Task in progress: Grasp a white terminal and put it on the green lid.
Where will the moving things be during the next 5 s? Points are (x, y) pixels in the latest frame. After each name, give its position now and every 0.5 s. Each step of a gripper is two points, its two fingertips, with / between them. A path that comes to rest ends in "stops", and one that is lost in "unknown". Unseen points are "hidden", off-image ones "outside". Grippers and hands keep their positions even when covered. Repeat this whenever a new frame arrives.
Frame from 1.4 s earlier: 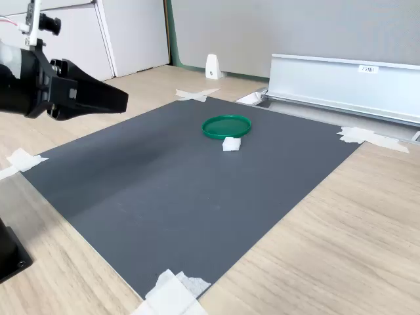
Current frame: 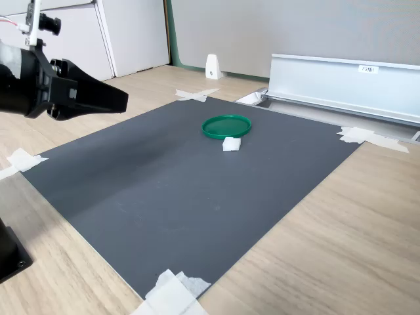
gripper: (120, 98)/(120, 98) (120, 98)/(120, 98) (120, 98)/(120, 98) (118, 52)/(118, 52) (146, 48)/(146, 48) (180, 63)/(181, 63) (187, 72)/(229, 72) (193, 114)/(237, 121) (204, 137)/(249, 142) (214, 139)/(254, 138) (217, 142)/(246, 142)

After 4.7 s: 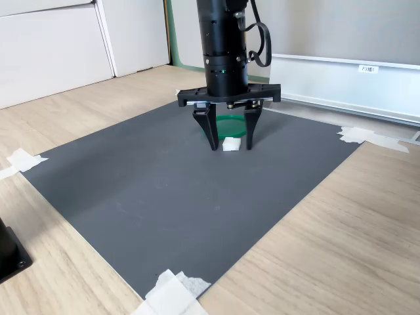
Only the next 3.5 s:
white terminal block: (232, 144) (228, 144) (217, 111) (222, 118) (225, 125) stops
gripper: (215, 142)/(252, 142) (222, 142)/(239, 142) (212, 113)/(229, 114) (216, 114)/(232, 116) (206, 113)/(244, 116) (222, 72)/(235, 73) (139, 8)/(139, 8) (107, 66)/(107, 66)

